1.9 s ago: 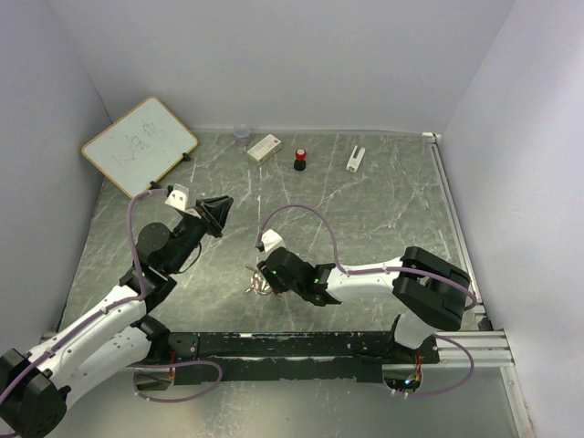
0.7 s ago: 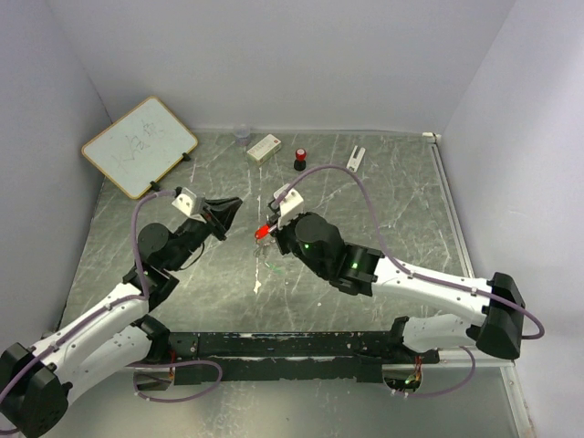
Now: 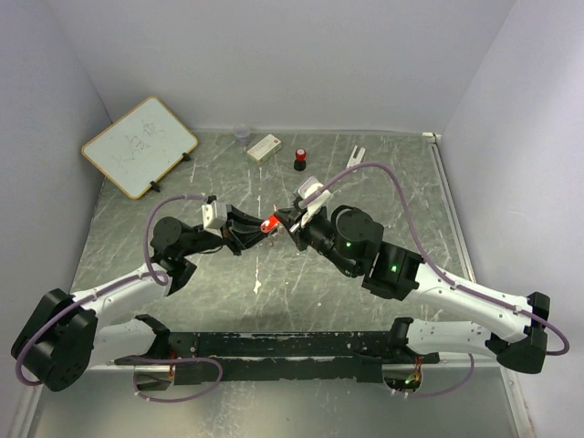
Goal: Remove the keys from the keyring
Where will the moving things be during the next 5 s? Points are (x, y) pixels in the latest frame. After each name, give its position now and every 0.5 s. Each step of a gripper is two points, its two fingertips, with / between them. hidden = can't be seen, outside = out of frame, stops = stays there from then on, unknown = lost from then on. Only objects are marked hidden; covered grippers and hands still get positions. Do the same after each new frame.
large metal keyring: (276, 235) (272, 241) (271, 248) (266, 246) (262, 245) (264, 252) (260, 247) (261, 206) (259, 197) (257, 193) (255, 191)
key with red tag: (270, 224) (265, 228) (258, 235) (258, 236) (257, 238) (252, 241) (250, 238) (272, 226) (266, 231) (264, 228) (263, 225)
key with green tag: (276, 253) (269, 261) (280, 273) (268, 262) (260, 257) (275, 273) (268, 271) (262, 251) (257, 239) (253, 232) (258, 227)
robot's left gripper: (275, 225)/(276, 228) (278, 229)/(278, 235) (277, 226)/(277, 235) (271, 224)/(273, 237) (267, 214)/(272, 238) (267, 212)/(273, 236) (274, 227)/(274, 227) (263, 183)/(263, 183) (259, 176)/(259, 176) (256, 171)/(256, 171) (253, 169)/(253, 169)
robot's right gripper: (276, 212)/(277, 210) (270, 216)/(272, 214) (262, 223)/(263, 222) (266, 222)/(267, 220) (262, 225)/(263, 224) (254, 232)/(255, 230) (253, 227)/(254, 226) (278, 214)/(283, 208) (281, 227)/(298, 215) (271, 240)/(294, 219) (268, 233)/(278, 223)

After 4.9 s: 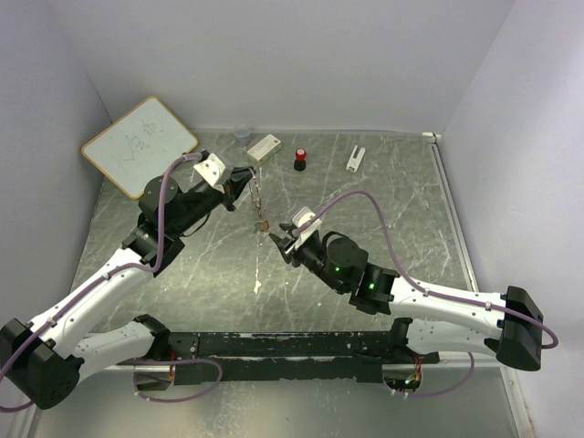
large metal keyring: (255, 191) (254, 191) (255, 192) (255, 192) (255, 193) (252, 189) (265, 197) (278, 213) (288, 224) (293, 228) (290, 229)
key with red tag: (264, 225) (262, 225) (264, 226) (263, 226) (268, 224) (278, 216) hidden hidden hidden hidden hidden
key with green tag: (258, 227) (258, 226) (259, 228) (259, 228) (260, 232) (258, 219) (274, 219) hidden hidden (298, 253) (291, 250)
robot's left gripper: (254, 170)/(254, 170) (252, 168)/(252, 168) (253, 169)/(253, 169) (254, 169)/(254, 169) (254, 170)/(254, 170) (248, 166)/(248, 166) (247, 177)/(252, 181) (257, 188)/(271, 207) (269, 189)/(282, 219) (272, 183)/(281, 213) (287, 199)/(289, 224)
robot's right gripper: (270, 233)/(278, 225) (264, 233)/(276, 221) (259, 232)/(270, 220) (256, 230)/(265, 220) (263, 223)/(264, 222) (274, 216)/(275, 215) (295, 210)/(296, 209) (300, 203)/(301, 202) (300, 206)/(301, 205) stops

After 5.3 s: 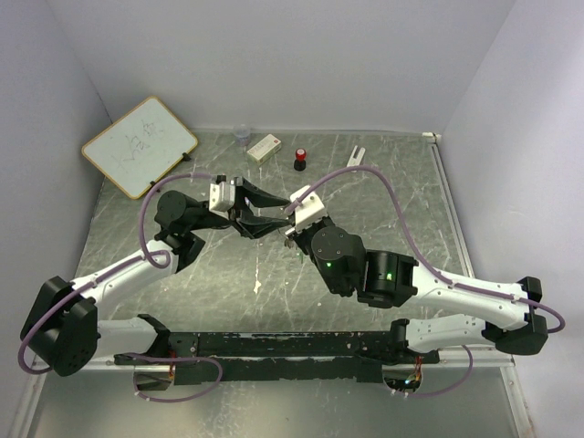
robot's left gripper: (289, 203)/(290, 222) (290, 203)/(291, 222) (293, 207)/(293, 221) (293, 211)/(293, 218) (294, 211)/(294, 221) (294, 212)/(294, 221) (296, 213)/(295, 222) (296, 214)/(295, 221) (297, 219)/(297, 219) (293, 219)/(293, 219) (291, 218)/(291, 218)

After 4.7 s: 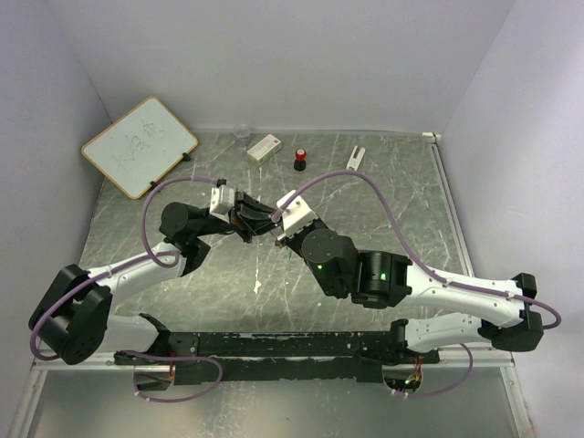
large metal keyring: (282, 234) (280, 232) hidden hidden (273, 240) (273, 244) (273, 247) (273, 249) (272, 258) (273, 259) (277, 265)
key with green tag: (289, 253) (288, 252) hidden hidden (279, 261) (277, 265) (276, 270) (274, 270) (276, 273) (279, 276) (291, 278)
robot's left gripper: (291, 218)/(291, 218) (289, 217)/(289, 217) (285, 214)/(285, 214) (282, 224)/(282, 224) (279, 231)/(279, 231) (279, 238)/(279, 238) (276, 241)/(276, 241) (277, 241)/(277, 241) (277, 247)/(277, 247) (277, 249)/(277, 249) (277, 254)/(277, 254)
robot's right gripper: (296, 212)/(297, 211) (291, 206)/(292, 205) (287, 204)/(288, 203) (287, 216)/(288, 215) (289, 224)/(290, 223) (287, 229)/(288, 228) (281, 230)/(283, 229) (282, 234)/(283, 233) (280, 245)/(281, 244) (279, 246)/(280, 245) (281, 234)/(282, 233)

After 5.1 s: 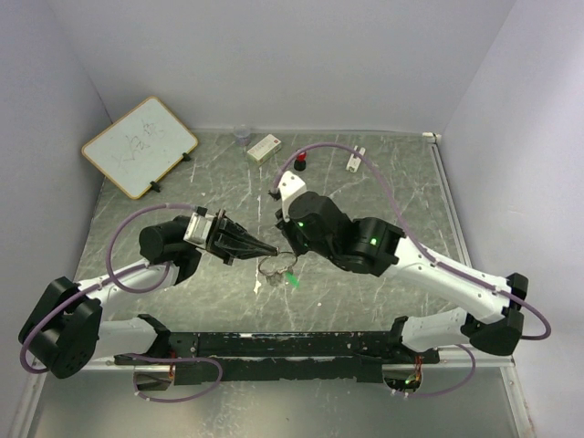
large metal keyring: (277, 265) (278, 250) (278, 235) (279, 224) (280, 224) (279, 212) (283, 209) (285, 213) (284, 213) (279, 208) (288, 224)
key with green tag: (291, 278) (288, 262) (284, 246) (283, 238) (284, 251) (279, 232) (280, 225) (285, 230) (289, 232) (289, 229) hidden
robot's left gripper: (277, 253)/(277, 253) (283, 235)/(283, 235) (285, 215)/(285, 215) (284, 213)/(284, 213) (283, 211)/(283, 211) (282, 199)/(282, 199) (284, 197)/(284, 197) (288, 201)/(288, 201) (289, 201)/(289, 201) (278, 186)/(279, 187) (260, 179)/(281, 201)
robot's right gripper: (284, 230)/(285, 229) (334, 194)/(336, 194) (348, 210)/(349, 210) (337, 221)/(341, 220) (330, 218)/(348, 216) (306, 247)/(319, 239) (284, 251)/(298, 238) (280, 238)/(293, 229) (284, 231)/(286, 230) (288, 231)/(289, 230) (295, 219)/(296, 218)

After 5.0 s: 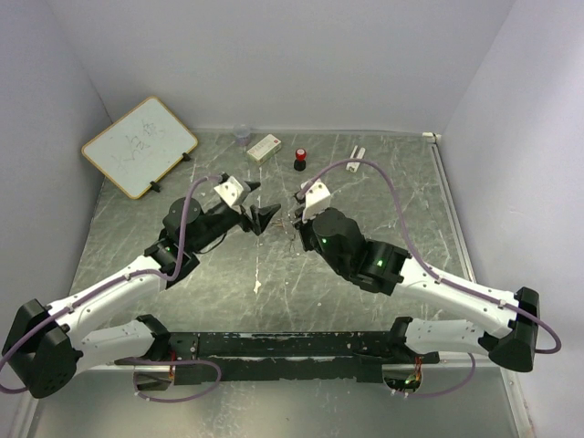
large metal keyring: (288, 224) (294, 241) hidden hidden hidden hidden hidden hidden hidden (294, 235) hidden
robot's left gripper: (261, 184)/(280, 205) (275, 197)/(287, 223) (283, 207)/(293, 233) (288, 208)/(296, 235) (295, 214)/(299, 234) (301, 225)/(301, 225) (297, 220)/(297, 220) (293, 213)/(293, 213) (293, 213)/(293, 213) (293, 214)/(293, 214) (290, 208)/(295, 220)

